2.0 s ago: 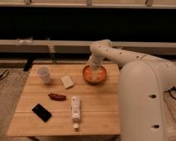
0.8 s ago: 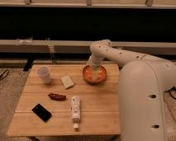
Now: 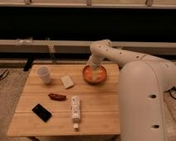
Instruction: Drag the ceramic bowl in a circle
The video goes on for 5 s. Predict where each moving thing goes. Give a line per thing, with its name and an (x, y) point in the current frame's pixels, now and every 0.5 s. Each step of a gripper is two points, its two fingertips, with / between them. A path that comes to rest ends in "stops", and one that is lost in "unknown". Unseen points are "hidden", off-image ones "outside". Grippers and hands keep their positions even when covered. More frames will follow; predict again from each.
orange ceramic bowl: (95, 75) (95, 75) (95, 75) (95, 75) (95, 75) (96, 74) (98, 73) (96, 72) (86, 76) (91, 81) (97, 78)
robot's right gripper: (92, 80)/(85, 66) (93, 81)/(87, 67) (96, 87)/(91, 74) (96, 88)/(92, 76) (96, 85)/(94, 81) (99, 86)/(99, 85) (104, 83)/(104, 82) (97, 77)/(97, 76) (88, 83)/(88, 82) (98, 91)/(97, 90) (105, 86)/(105, 85)

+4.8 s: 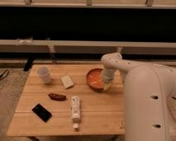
orange ceramic bowl: (98, 79) (96, 75) (93, 71) (87, 73) (83, 77) (90, 81) (96, 77) (103, 73) (98, 70) (89, 71) (84, 75)
robot's right gripper: (103, 88)/(102, 87) (106, 82)/(106, 82) (99, 77)/(98, 77) (90, 78)/(90, 77) (88, 84)/(88, 83) (97, 91)/(97, 90) (105, 89)/(105, 88) (108, 82)/(108, 81) (102, 77)/(102, 77) (93, 76)/(93, 76) (90, 81)/(89, 80)

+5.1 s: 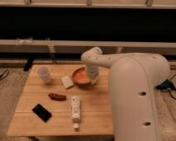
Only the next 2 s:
orange ceramic bowl: (84, 77) (91, 81) (95, 80) stops
robot's right gripper: (91, 83)/(90, 83) (98, 91)/(96, 88) (104, 93)/(96, 83) (105, 91)/(96, 79) (106, 88)/(97, 76)

